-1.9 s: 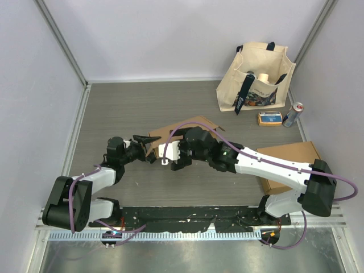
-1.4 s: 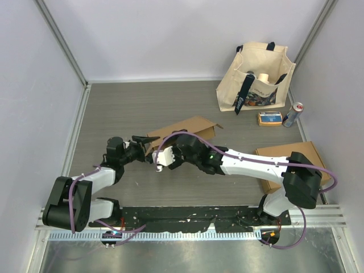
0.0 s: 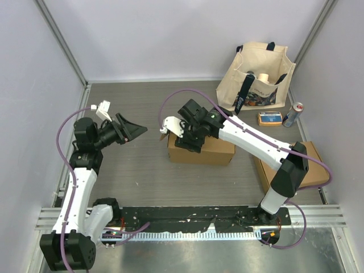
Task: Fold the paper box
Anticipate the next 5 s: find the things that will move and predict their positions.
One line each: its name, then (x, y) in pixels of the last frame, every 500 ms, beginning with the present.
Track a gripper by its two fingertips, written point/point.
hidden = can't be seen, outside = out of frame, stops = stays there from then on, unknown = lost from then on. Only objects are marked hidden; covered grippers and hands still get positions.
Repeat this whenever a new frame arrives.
brown cardboard box: (201, 149) (201, 149) (202, 148) (202, 148) (202, 148) (201, 149) (199, 147) (200, 142) stops
robot's left gripper: (140, 130)/(147, 128) (159, 134)/(165, 136) (162, 130)/(169, 132) (169, 133)/(169, 133) (169, 133)/(170, 133) (168, 134)/(168, 134) (166, 133)/(166, 133) stops
robot's right gripper: (191, 150)/(193, 138) (190, 149)/(193, 136) (191, 149)/(193, 136) (191, 149)/(193, 136) (190, 148)/(193, 136) (190, 148)/(192, 135) (181, 146)/(192, 130) (229, 130)/(249, 128) (236, 130)/(247, 130) (233, 128)/(233, 128) (231, 133)/(232, 133)

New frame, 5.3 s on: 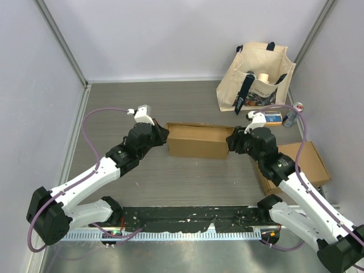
robot's left gripper: (168, 131)/(168, 131) (168, 131)/(168, 131) (167, 131)/(168, 131) (163, 135)/(172, 134) (157, 128)/(169, 120) (165, 132)/(170, 128) (166, 139)/(167, 138) (166, 140)/(169, 137) (165, 148)/(172, 142) (167, 150)/(171, 146) (163, 150)/(169, 143)
robot's right gripper: (227, 139)/(237, 138) (235, 119)/(251, 129) (225, 117)/(234, 129) (226, 124)/(232, 131) (224, 124)/(231, 130) (224, 124)/(231, 131) (222, 128)/(232, 134) (226, 129)/(232, 134) (228, 130)/(232, 132) (226, 132)/(229, 133) (225, 128)/(228, 129)

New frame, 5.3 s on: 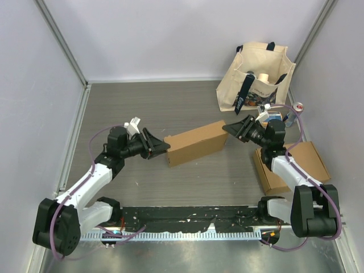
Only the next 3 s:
brown cardboard box: (196, 143) (195, 142) (189, 149) (185, 156) (184, 146) (183, 114) (182, 94)
robot's left gripper: (166, 151)/(169, 147) (164, 146)/(167, 143) (162, 163)/(166, 159) (150, 172)/(160, 164) (153, 168)/(160, 162) (160, 115)/(166, 109) (156, 105)/(166, 96)
robot's right gripper: (224, 127)/(227, 129) (223, 126)/(226, 128) (222, 141)/(225, 143) (219, 162)/(228, 169) (207, 160)/(213, 162) (203, 107)/(210, 108) (196, 98)/(208, 100)

